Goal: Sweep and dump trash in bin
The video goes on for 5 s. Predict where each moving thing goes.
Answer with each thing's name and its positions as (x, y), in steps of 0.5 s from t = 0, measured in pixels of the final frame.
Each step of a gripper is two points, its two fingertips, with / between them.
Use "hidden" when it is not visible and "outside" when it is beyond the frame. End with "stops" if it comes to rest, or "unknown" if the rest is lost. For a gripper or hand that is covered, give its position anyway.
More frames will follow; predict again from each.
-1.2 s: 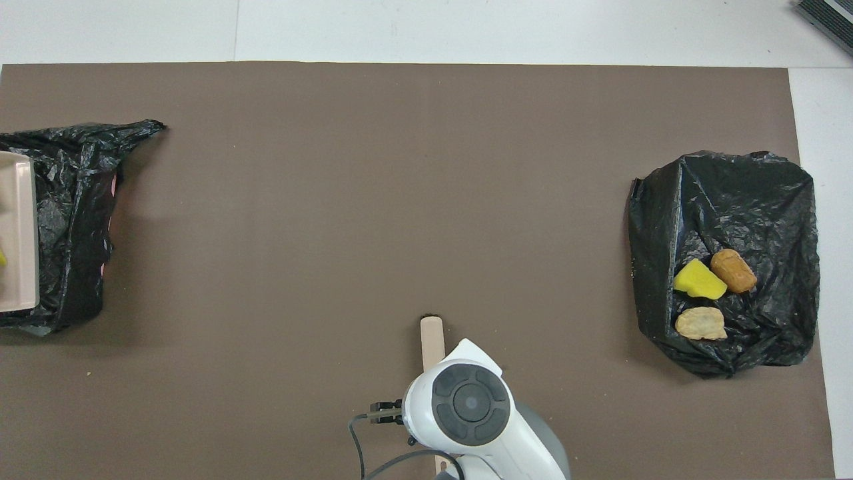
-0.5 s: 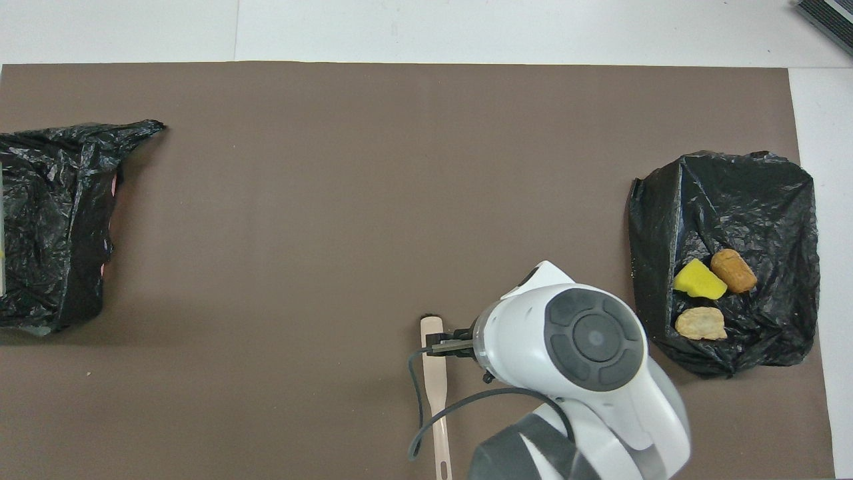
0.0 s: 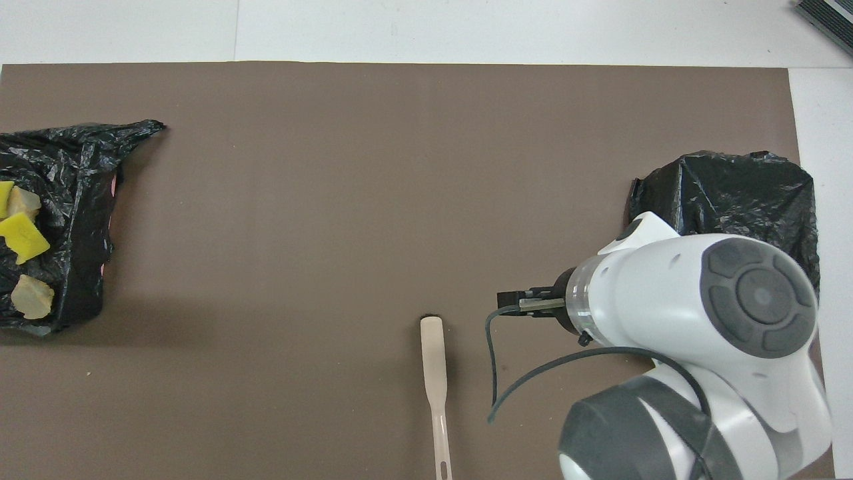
beige plastic dustpan: hidden hidden (5, 219) (47, 193) (145, 178) (254, 176) (364, 196) (412, 209) (425, 212) stops
robot's left gripper: outside outside outside outside (58, 243)/(42, 227) (214, 252)/(195, 244) (368, 270)/(350, 267) (425, 275)/(408, 273) (430, 245)/(380, 245) (343, 194)/(288, 196) (215, 182)/(155, 177)
robot's right gripper: (575, 300)/(512, 303) (678, 264)/(610, 271) (809, 239)/(734, 241) (837, 234)/(762, 238) stops

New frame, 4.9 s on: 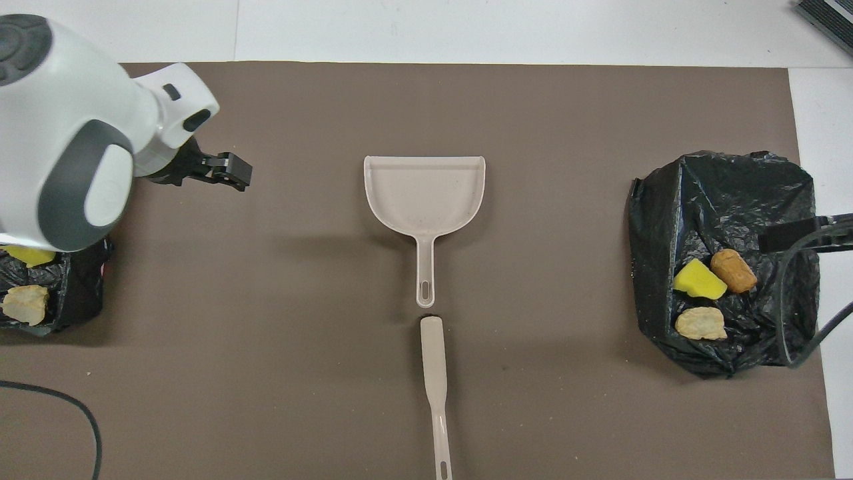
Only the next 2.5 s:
robot's left gripper: (234, 182)/(175, 178) (142, 195)/(78, 186) (120, 219)/(50, 212) (86, 230)/(13, 226) stops

